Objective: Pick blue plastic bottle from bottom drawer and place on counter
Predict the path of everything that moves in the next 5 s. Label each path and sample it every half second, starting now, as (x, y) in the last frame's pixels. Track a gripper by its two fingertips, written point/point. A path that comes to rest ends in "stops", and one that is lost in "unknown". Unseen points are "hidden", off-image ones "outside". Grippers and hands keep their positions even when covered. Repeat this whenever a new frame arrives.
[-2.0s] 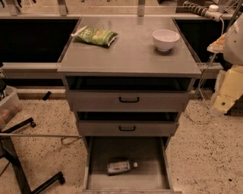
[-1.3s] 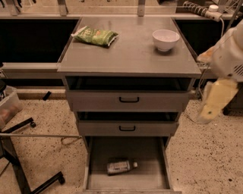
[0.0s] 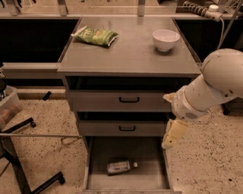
robot gripper: (164, 147)/(164, 97) (153, 162)/(155, 117) (144, 169)/(148, 127) (138, 170)/(144, 131) (137, 172)/(141, 135) (135, 174)/(139, 140) (134, 176)/(138, 144) (130, 180)/(134, 149) (125, 183)/(128, 155) (124, 183)/(126, 154) (121, 183)/(124, 154)

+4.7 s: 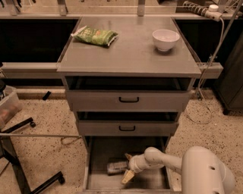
clear plastic bottle with blue label: (121, 167) (121, 167) (121, 167) (120, 170) (120, 172) (121, 170) (123, 166) (127, 157) (130, 151) (132, 142) (131, 120)
robot gripper: (123, 183)/(126, 154) (120, 183)/(123, 155) (118, 183)/(120, 155) (116, 182)/(118, 157) (115, 179)/(116, 161) (115, 175)/(116, 162) (118, 172)/(118, 158) (122, 163)/(121, 149) (125, 157)/(123, 142) (127, 149)/(125, 133) (125, 128)/(123, 110)

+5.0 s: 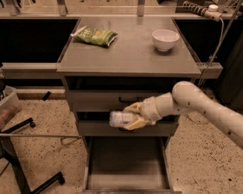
clear plastic bottle with blue label: (131, 120) (129, 104) (129, 98) (123, 72) (116, 47) (113, 30) (115, 34) (116, 42) (116, 47) (116, 52) (117, 53)
robot gripper: (125, 128)/(123, 110) (124, 112)/(122, 93) (124, 107)/(121, 87) (116, 82)/(113, 59) (109, 57)/(106, 34) (105, 40)/(103, 18) (107, 43)/(107, 23) (108, 49)/(109, 31) (108, 55)/(109, 37) (109, 59)/(109, 42) (109, 60)/(109, 44)

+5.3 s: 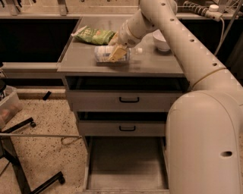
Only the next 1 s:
robot gripper: (109, 60)/(109, 44) (110, 62)/(110, 40) (114, 69)/(113, 31)

